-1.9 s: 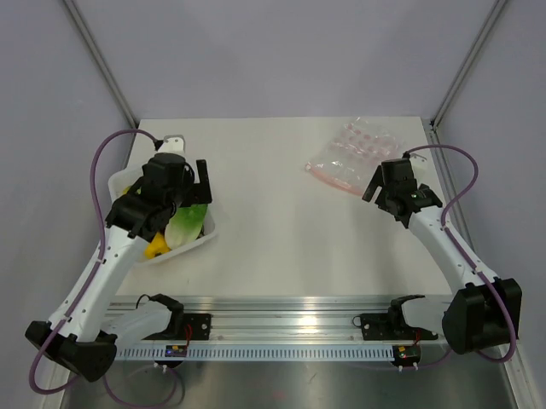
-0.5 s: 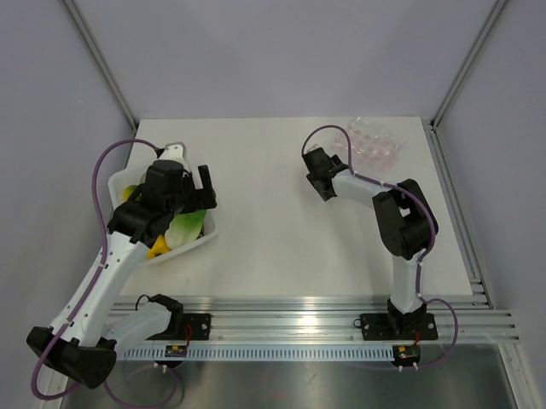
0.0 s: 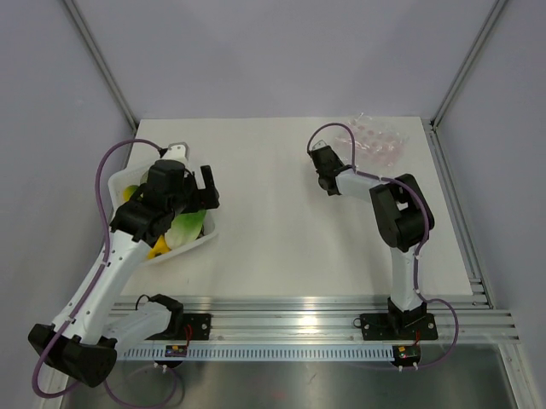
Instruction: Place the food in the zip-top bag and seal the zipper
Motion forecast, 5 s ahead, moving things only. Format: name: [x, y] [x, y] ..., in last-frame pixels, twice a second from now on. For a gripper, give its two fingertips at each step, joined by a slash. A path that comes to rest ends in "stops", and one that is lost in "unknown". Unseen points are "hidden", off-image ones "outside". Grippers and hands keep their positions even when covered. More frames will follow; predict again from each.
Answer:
clear zip-top bag with pink zipper: [360, 153] [361, 154] [342, 176] [338, 188] [336, 198] [331, 198] [326, 198] [325, 198] [320, 199] [311, 203] [312, 207]
robot's left gripper: [187, 198]/[217, 194] [196, 199]/[226, 197] [248, 191]/[269, 190] [280, 197]/[298, 194] [307, 199]/[307, 199] [306, 202]/[306, 202] [306, 199]/[306, 199] [301, 204]/[301, 204] [290, 207]/[290, 207] [274, 203]/[274, 203] [233, 182]/[259, 194]
robot's right gripper: [345, 180]/[349, 177] [348, 173]/[348, 173] [326, 180]/[326, 180] [317, 193]/[317, 193] [318, 199]/[318, 199] [312, 201]/[326, 201] [301, 203]/[316, 201] [319, 194]/[319, 194] [325, 188]/[325, 188] [318, 188]/[318, 188] [301, 198]/[301, 198]

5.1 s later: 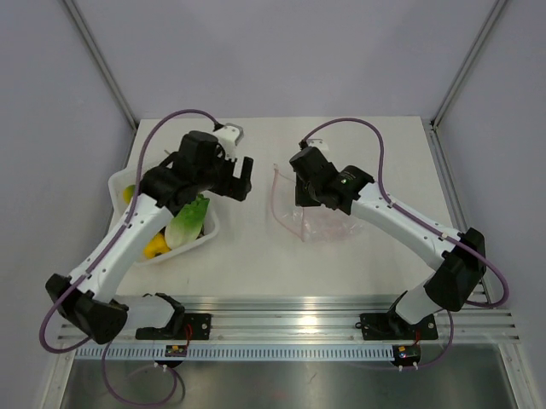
clear zip-top bag with pink zipper: [313, 208] [310, 209] [308, 209] [308, 208] [308, 208] [298, 210] [285, 209] [272, 207] [266, 206] stops
green lettuce head: [184, 218] [184, 218] hidden hidden [178, 210] [187, 182] [210, 166] [222, 160] [224, 160] [221, 163] [222, 170]
robot's left gripper: [223, 177]/[251, 188] [180, 204]/[211, 211] [176, 210]/[206, 213] [172, 210]/[201, 211] [180, 204]/[185, 204] [180, 180]/[186, 179] [204, 157]/[209, 157] [222, 156]/[225, 155] [221, 156]/[224, 156] [217, 160]/[221, 160] [221, 169]/[225, 168]
robot's right gripper: [300, 198]/[300, 198] [293, 198]/[293, 198] [290, 198]/[290, 198] [290, 199]/[290, 199] [290, 199]/[290, 199] [282, 201]/[282, 201] [263, 195]/[263, 195] [251, 187]/[251, 187] [254, 185]/[254, 185] [254, 186]/[254, 186] [249, 183]/[249, 183]

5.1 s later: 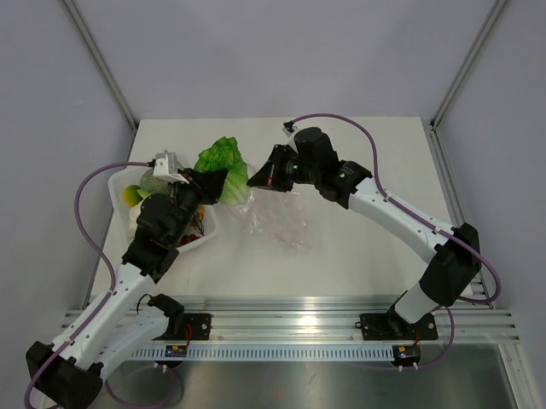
clear zip-top bag with pink zipper: [266, 210] [277, 209] [268, 204] [262, 200] [262, 205] [261, 202] [262, 203] [260, 205] [262, 204] [265, 210] [268, 211]
green lettuce head: [223, 171] [224, 181] [214, 179] [208, 179] [211, 182] [207, 182] [210, 188] [209, 188] [213, 185] [224, 198] [227, 196]
robot's left gripper: [222, 169]/[226, 169] [225, 180]/[229, 180] [216, 179]/[220, 179] [206, 179]/[211, 178] [207, 183]/[211, 182] [204, 183]/[206, 180] [208, 191]/[210, 188] [201, 189]/[203, 187] [210, 184]/[212, 182] [220, 194]/[222, 192] [222, 194]/[227, 189]
robot's right gripper: [249, 183]/[249, 183] [244, 178]/[244, 178] [232, 175]/[232, 175] [219, 172]/[219, 172] [221, 176]/[221, 176] [220, 172]/[220, 172] [220, 169]/[220, 169] [219, 168]/[219, 168] [220, 171]/[220, 171] stops

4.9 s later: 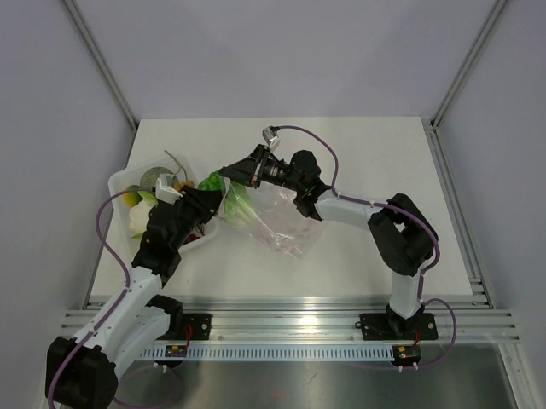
clear zip-top bag with pink zipper: [270, 214] [264, 198] [258, 198] [258, 200] stops
green lettuce head: [227, 199] [226, 188] [218, 185] [217, 186] [218, 186] [215, 186] [213, 187] [213, 187] [214, 187] [215, 189] [224, 188]
robot's left gripper: [222, 194]/[226, 191] [215, 193]/[232, 183] [199, 188]/[222, 182] [194, 187]/[220, 182] [182, 185]/[210, 179] [151, 190]/[180, 176] [169, 205]/[184, 188] [191, 209]/[198, 197] [194, 204]/[199, 194] [201, 202]/[204, 194] [209, 197]/[209, 197]

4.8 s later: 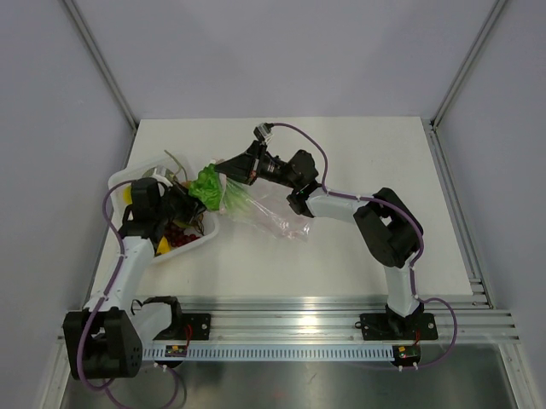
clear zip-top bag with pink zipper: [261, 203] [261, 197] [273, 200] [259, 184] [269, 178] [285, 184] [301, 189] [294, 203] [288, 212] stops
green lettuce head: [218, 191] [236, 181] [257, 181] [263, 180] [269, 188] [289, 205] [313, 213] [307, 223] [303, 231] stops
robot's left gripper: [214, 200]/[214, 200] [203, 182]/[203, 182] [242, 184]/[242, 184] [259, 170]/[259, 170] [269, 178]/[269, 178] [270, 172]/[270, 172] [278, 170]/[278, 170] [255, 196]/[256, 196] [219, 164]/[242, 165] [143, 184]/[167, 170] [136, 200]/[155, 189]
robot's right gripper: [215, 169]/[215, 169] [234, 175]/[234, 175] [256, 175]/[256, 175] [275, 180]/[275, 180] [287, 185]/[287, 185] [312, 173]/[312, 173] [316, 159]/[316, 159] [290, 190]/[290, 190] [276, 192]/[276, 192] [272, 193]/[272, 193] [271, 195]/[271, 195]

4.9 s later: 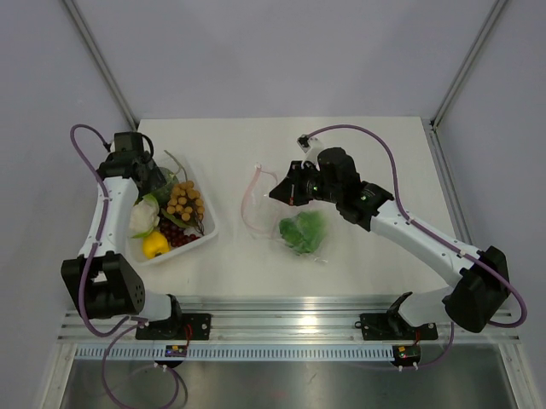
white cauliflower with green leaves: [143, 215] [143, 213] [144, 209] [148, 202] [149, 209] [146, 215] [144, 218] [143, 222] [143, 222] [144, 221] [167, 202]
robot's left gripper: [135, 198]/[156, 187] [148, 197]/[151, 195] [136, 181]/[136, 181] [145, 180]/[145, 180] [133, 190]/[133, 190] [132, 196]/[146, 189] [123, 206]/[152, 191] [120, 227]/[141, 208] [128, 221]/[147, 204] [136, 214]/[139, 211] [123, 190]/[124, 190]
robot's right gripper: [271, 194]/[271, 194] [271, 198]/[271, 198] [271, 198]/[271, 198] [269, 200]/[269, 200] [266, 201]/[266, 201] [265, 201]/[265, 201] [266, 200]/[266, 200] [267, 203]/[267, 203] stops

